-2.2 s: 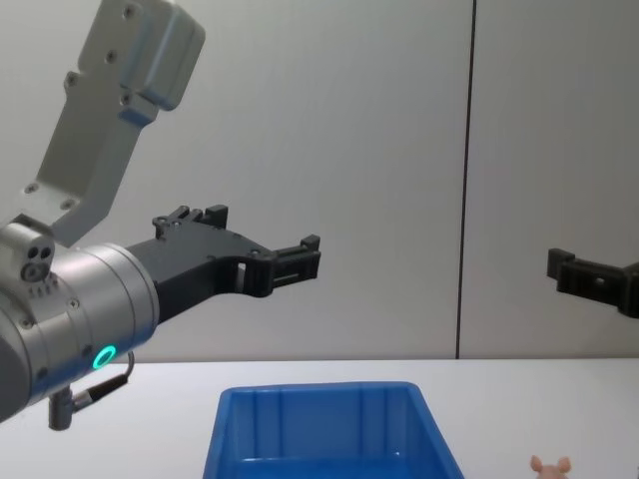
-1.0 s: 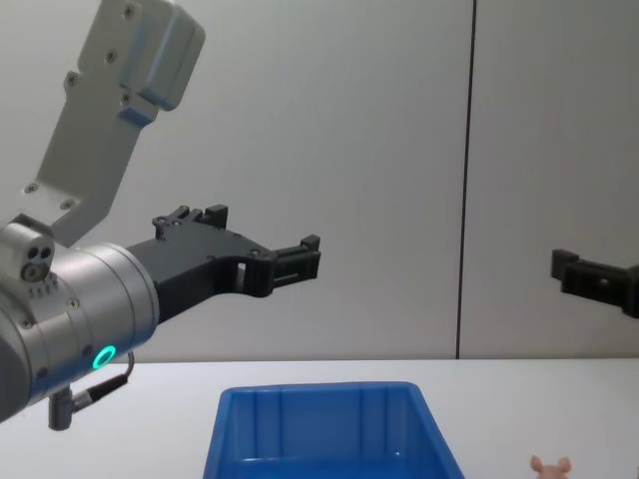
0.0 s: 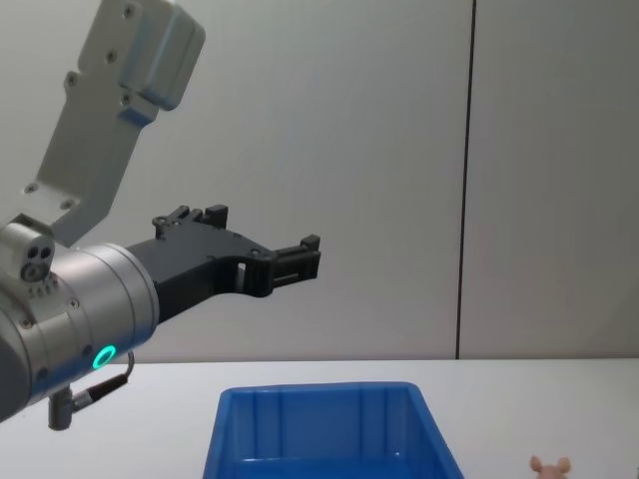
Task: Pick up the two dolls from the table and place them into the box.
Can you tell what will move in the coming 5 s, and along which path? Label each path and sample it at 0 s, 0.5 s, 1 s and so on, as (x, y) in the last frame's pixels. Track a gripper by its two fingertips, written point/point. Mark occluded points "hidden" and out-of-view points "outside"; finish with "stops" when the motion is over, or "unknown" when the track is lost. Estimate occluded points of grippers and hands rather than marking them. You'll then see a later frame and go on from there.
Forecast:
brown toy lion: hidden hidden hidden hidden (637, 468) (633, 409) (613, 324) (552, 294) (434, 351) (383, 410) (350, 465)
right gripper: outside outside outside outside outside outside (605, 337)/(627, 315) (533, 299)/(574, 278) (415, 353)/(455, 332) (343, 393)/(402, 362) (285, 425)/(367, 383)

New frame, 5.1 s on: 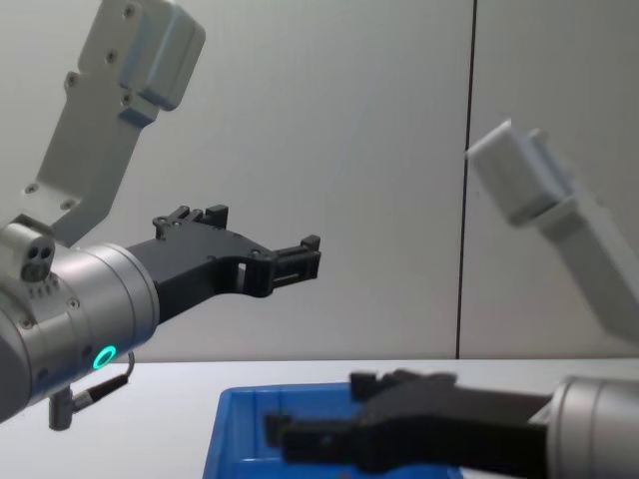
pink toy pig: hidden hidden (550, 471) (550, 471) (550, 471) (550, 471) (550, 471) (543, 471) (522, 472) (515, 456) (522, 431)
right gripper: (274, 431)/(359, 387) (421, 364)/(499, 334) (568, 296)/(637, 280) (634, 368)/(637, 349) (623, 431)/(637, 408) (567, 470)/(637, 446) (536, 476)/(607, 470) (523, 477)/(593, 477) outside outside (507, 424)/(541, 412)

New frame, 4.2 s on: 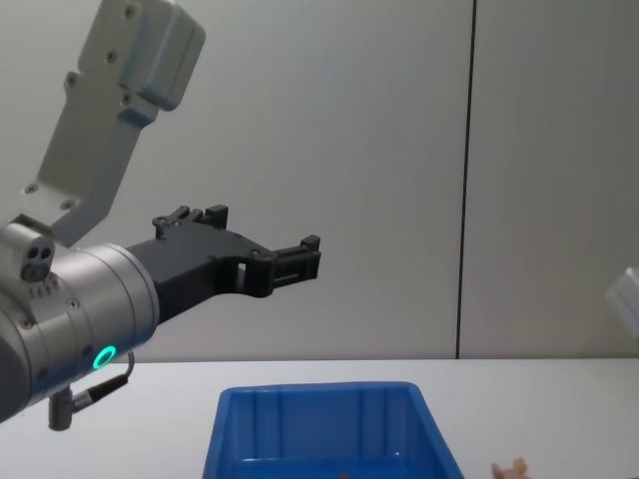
pink toy pig: (511, 472) (518, 446) (525, 420) (473, 335) (394, 332) (406, 473) (412, 475) stops
left gripper: (312, 253)/(218, 222) (312, 253)/(218, 222) (312, 253)/(218, 222) (312, 253)/(218, 222) (312, 253)/(218, 222) (312, 253)/(218, 222) (312, 253)/(218, 222) (307, 256)/(214, 224) (255, 296)/(161, 268) (195, 383)/(104, 368) (135, 477)/(50, 477)
right gripper: outside outside (507, 424)/(541, 412) (457, 336)/(493, 324) (381, 333)/(417, 321) (336, 358)/(382, 344) (354, 352)/(411, 336) (445, 345)/(506, 328) (569, 342)/(617, 326) outside outside

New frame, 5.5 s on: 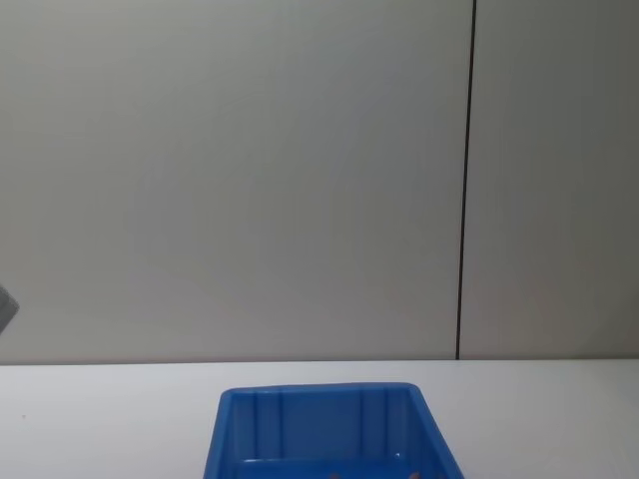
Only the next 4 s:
round blue toy: hidden hidden hidden hidden (77, 445) (146, 374) (215, 304) (277, 277) (316, 307)
left gripper: outside outside outside outside (106, 443)/(66, 437) (171, 372)/(133, 366) (237, 300)/(201, 294) (297, 272)/(262, 267) (338, 302)/(302, 297)

